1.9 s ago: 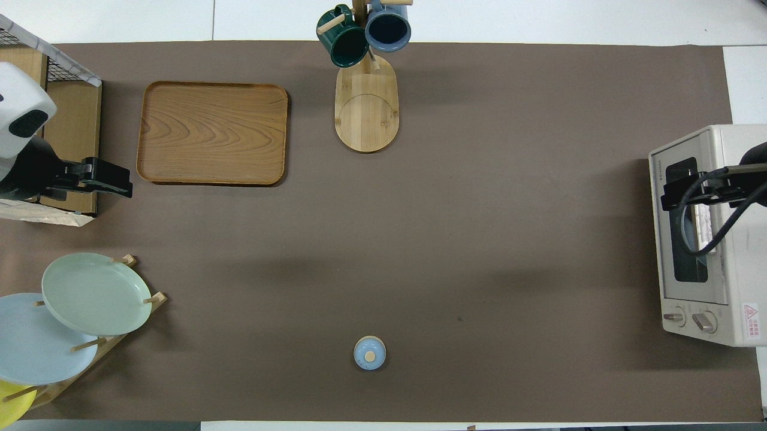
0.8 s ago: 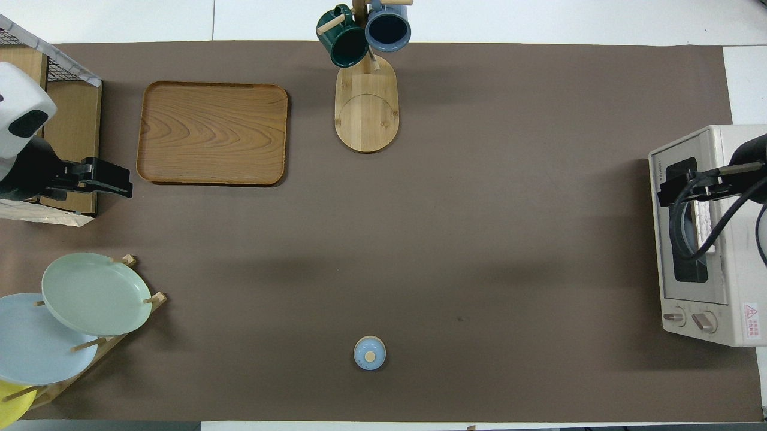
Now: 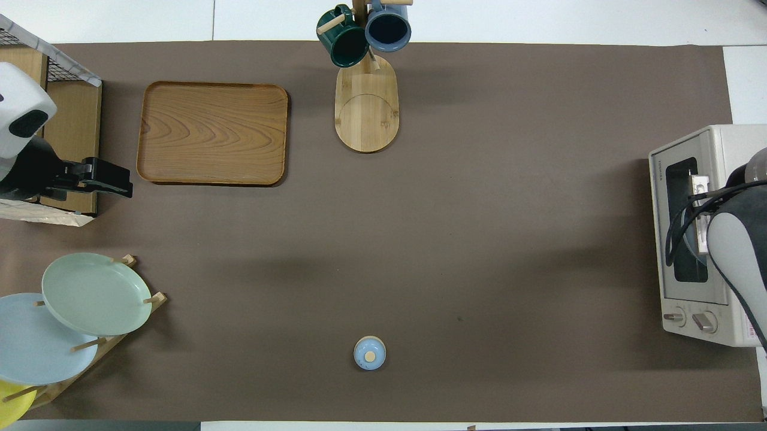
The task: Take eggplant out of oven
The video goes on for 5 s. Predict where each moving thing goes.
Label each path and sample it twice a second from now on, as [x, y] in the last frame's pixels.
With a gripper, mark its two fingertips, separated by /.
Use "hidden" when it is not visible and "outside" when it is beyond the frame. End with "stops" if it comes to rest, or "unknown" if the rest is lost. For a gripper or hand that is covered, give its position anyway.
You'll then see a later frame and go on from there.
oven door with glass window: [688, 219] [688, 219] [658, 221] [627, 224] stops
robot's right gripper: [709, 208]/[708, 208] [705, 210]/[704, 210] [631, 209]/[630, 210] [579, 212]/[579, 212] [570, 208]/[569, 209] [585, 213]/[554, 216] [637, 228]/[599, 232] [650, 241]/[615, 244] [653, 246]/[623, 249] [633, 246]/[632, 246] [550, 235]/[549, 236]

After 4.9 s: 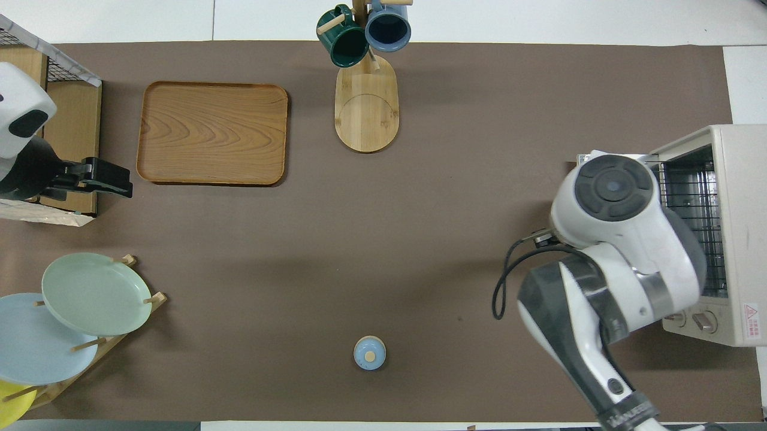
dark purple eggplant: hidden [502, 217] [435, 226] [381, 233] stops
light blue plate: hidden [489, 221] [424, 230] [371, 237] stops
oven door with glass window: [621, 225] [621, 225] [621, 225] [621, 225] [621, 225] [621, 225] [621, 225] [621, 225] [624, 224] [661, 220] [684, 219]
robot's left gripper: [124, 188]/[62, 191] [124, 188]/[62, 191] [124, 188]/[62, 191] [124, 188]/[62, 191] [124, 188]/[62, 191] [125, 188]/[63, 191] [136, 188]/[74, 193] [242, 191]/[186, 211] [354, 199]/[315, 229] [390, 214]/[357, 244] [392, 222]/[364, 248]
robot's right gripper: [567, 235]/[566, 235] [432, 234]/[431, 235] [345, 239]/[344, 239] [331, 242]/[327, 242] [376, 215]/[364, 215] [526, 211]/[526, 211] [569, 236]/[569, 236] [575, 235]/[575, 235] [582, 233]/[581, 233] [653, 219]/[653, 219] [693, 221]/[692, 221]

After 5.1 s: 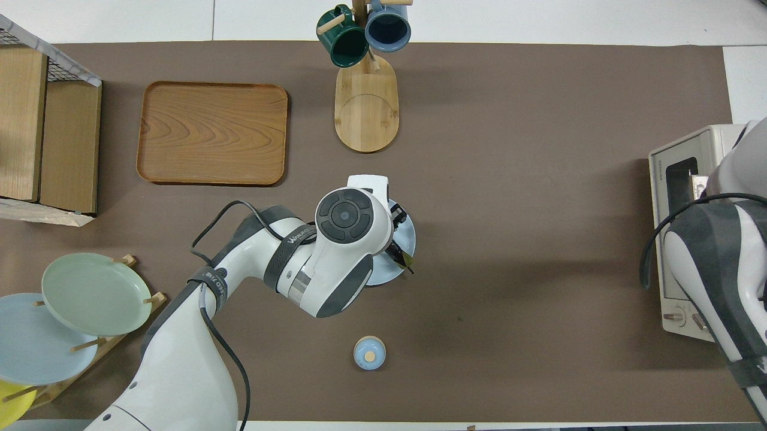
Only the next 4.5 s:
dark purple eggplant: [382, 233] [380, 233] [341, 210] [242, 154] [206, 130] stops
robot's left gripper: [391, 224]/[365, 248] [383, 231]/[373, 240] [354, 209]/[342, 218] [253, 150]/[238, 155] [197, 129]/[183, 131] [211, 130]/[197, 131] [212, 120]/[177, 122] [151, 121]/[93, 124] [115, 181]/[51, 186] [133, 193]/[73, 201]
robot's right gripper: [702, 227]/[701, 227] [730, 229]/[700, 235] [726, 213]/[673, 223] [721, 191]/[661, 203] [723, 190]/[662, 202] [728, 189]/[665, 198] [728, 183]/[664, 192] stops

